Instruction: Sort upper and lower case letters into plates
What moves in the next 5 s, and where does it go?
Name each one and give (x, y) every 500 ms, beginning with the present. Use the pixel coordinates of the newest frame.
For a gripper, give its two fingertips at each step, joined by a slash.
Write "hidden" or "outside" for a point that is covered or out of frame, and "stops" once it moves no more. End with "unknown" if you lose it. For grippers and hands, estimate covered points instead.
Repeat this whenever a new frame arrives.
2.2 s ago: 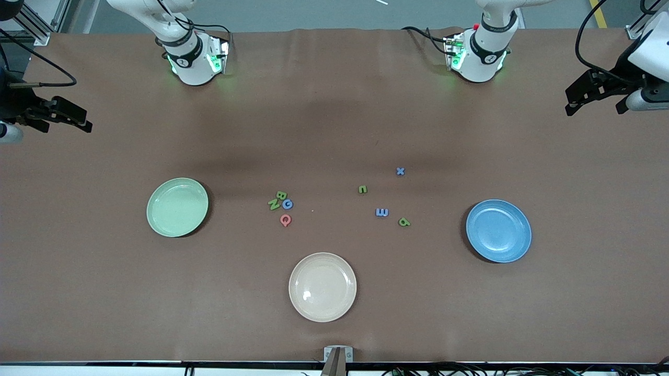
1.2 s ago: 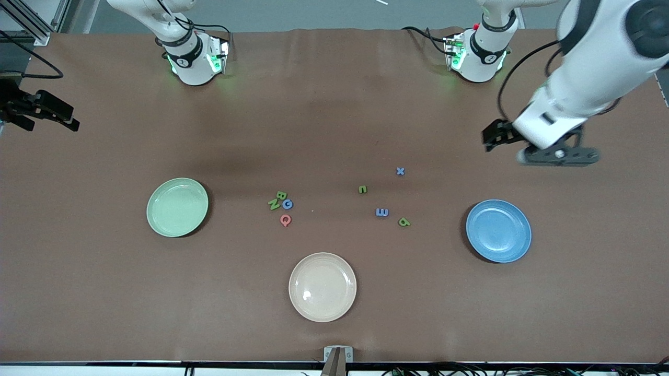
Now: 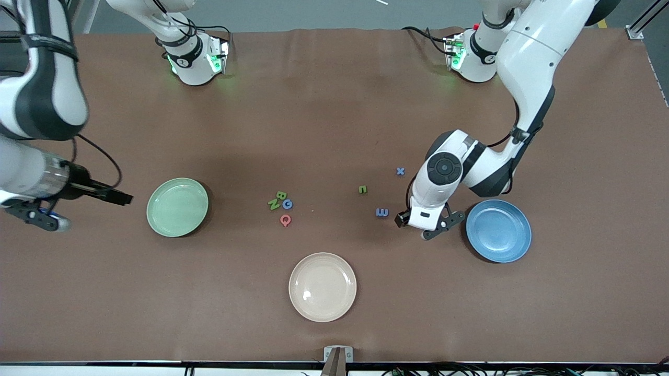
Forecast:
green letter N: (274, 204) (274, 204) (274, 204) (274, 204) (274, 204) (274, 204) hidden hidden hidden (176, 189) (180, 192)
robot's left gripper: (403, 224)/(425, 211) (397, 227)/(413, 215) (397, 228)/(408, 220) (408, 230)/(414, 225) (465, 238)/(472, 233) (480, 230)/(486, 225) (472, 230)/(488, 217) (434, 227)/(452, 206) (398, 222)/(413, 200) (384, 221)/(394, 199) (379, 219)/(387, 200)
robot's right gripper: (102, 188)/(131, 200) (181, 204)/(204, 224) (223, 210)/(242, 231) (250, 206)/(266, 226) (264, 200)/(278, 216) (268, 201)/(278, 212) (272, 202)/(278, 209) (247, 205)/(254, 211) (170, 193)/(179, 198) (168, 184)/(176, 188) (177, 191)/(184, 195)

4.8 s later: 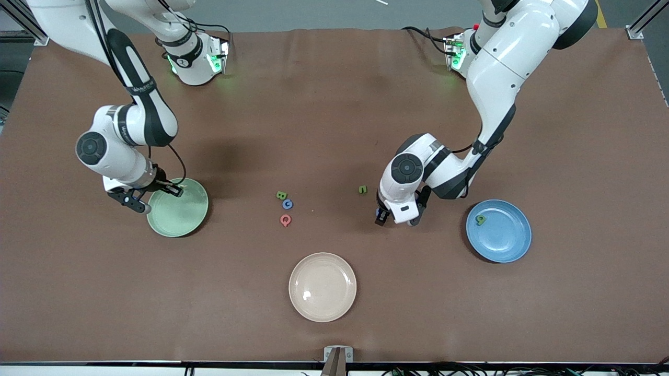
red letter Q: (285, 220) (285, 220) (285, 220) (285, 220) (285, 220) (285, 220) (285, 220) (280, 224) (221, 224) (192, 210) (192, 198)
blue letter m: hidden hidden hidden (445, 234) hidden hidden hidden (490, 227) stops
robot's left gripper: (380, 219)/(388, 199) (379, 218)/(385, 204) (385, 222)/(388, 215) (430, 235)/(433, 227) (485, 235)/(490, 228) (490, 232)/(497, 226) (474, 228)/(494, 212) (438, 206)/(461, 194) (407, 184)/(426, 179) (390, 171)/(408, 171) (389, 170)/(405, 169)
robot's right gripper: (173, 189)/(181, 193) (176, 190)/(187, 196) (185, 190)/(206, 204) (236, 198)/(259, 212) (268, 210)/(293, 220) (274, 212)/(296, 219) (277, 215)/(294, 220) (277, 219)/(286, 222) (224, 227)/(234, 230) (181, 202)/(191, 204) (187, 199)/(197, 200)

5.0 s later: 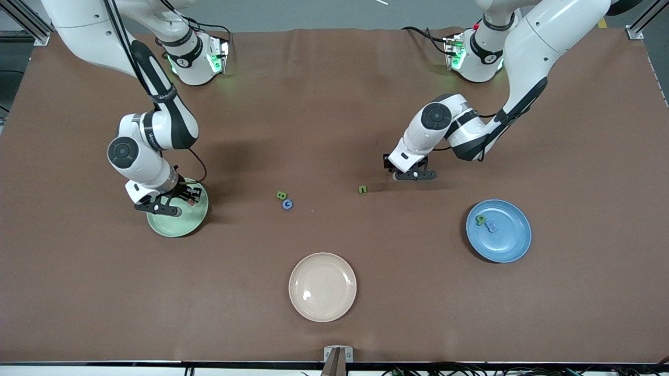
blue letter x: hidden hidden hidden (454, 206) (502, 213) (508, 216) stops
robot's left gripper: (389, 170)/(405, 169) (395, 171)/(402, 171) (411, 185)/(418, 184) (448, 205)/(456, 203) (501, 212)/(510, 211) (509, 211)/(520, 211) (505, 215)/(521, 214) (448, 207)/(470, 201) (379, 187)/(398, 181) (354, 192)/(371, 187) (356, 193)/(367, 190)
robot's right gripper: (187, 198)/(197, 200) (190, 201)/(202, 202) (185, 199)/(212, 205) (243, 192)/(266, 203) (267, 197)/(289, 208) (276, 200)/(300, 206) (281, 199)/(302, 204) (278, 202)/(298, 207) (278, 204)/(297, 208) (281, 204)/(296, 207) (279, 207)/(288, 209)

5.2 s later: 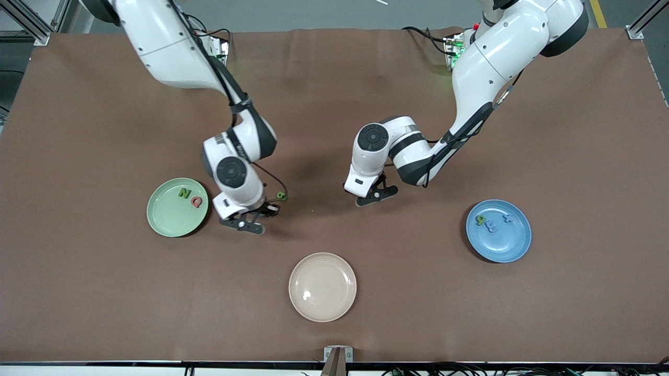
robot's left gripper: (358, 192)/(365, 190) (376, 211)/(383, 207) (427, 227)/(433, 222) (476, 230)/(483, 226) (500, 233)/(507, 229) (507, 235)/(515, 232) (504, 239)/(525, 231) (513, 241)/(542, 231) (521, 228)/(555, 218) (531, 215)/(572, 209) (519, 213)/(561, 209)
robot's right gripper: (261, 211)/(270, 213) (191, 212)/(202, 213) (163, 211)/(173, 211) (164, 210)/(174, 210) (158, 209)/(182, 210) (215, 198)/(240, 205) (263, 189)/(288, 197) (274, 189)/(294, 197) (274, 191)/(290, 197) (279, 193)/(288, 196) (254, 204)/(263, 206)

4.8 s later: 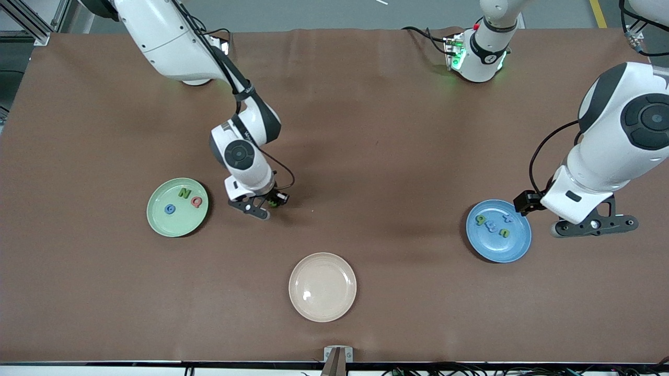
green letter B: (273, 203) hidden (172, 221) (181, 221) stops
robot's left gripper: (524, 213)/(566, 208) (514, 208)/(557, 204) (564, 152)/(614, 150) (583, 126)/(630, 128) (577, 119)/(623, 121) (578, 123)/(624, 125) (574, 124)/(619, 125) (563, 125)/(608, 127) (563, 125)/(608, 127) (566, 124)/(612, 126) (568, 121)/(613, 123)
robot's right gripper: (270, 198)/(279, 201) (197, 216)/(207, 217) (166, 220)/(176, 221) (176, 219)/(187, 220) (156, 216)/(183, 218) (108, 190)/(142, 194) (72, 191)/(109, 196) (75, 191)/(111, 196) (74, 186)/(112, 187) (58, 159)/(98, 162) (49, 142)/(89, 145)

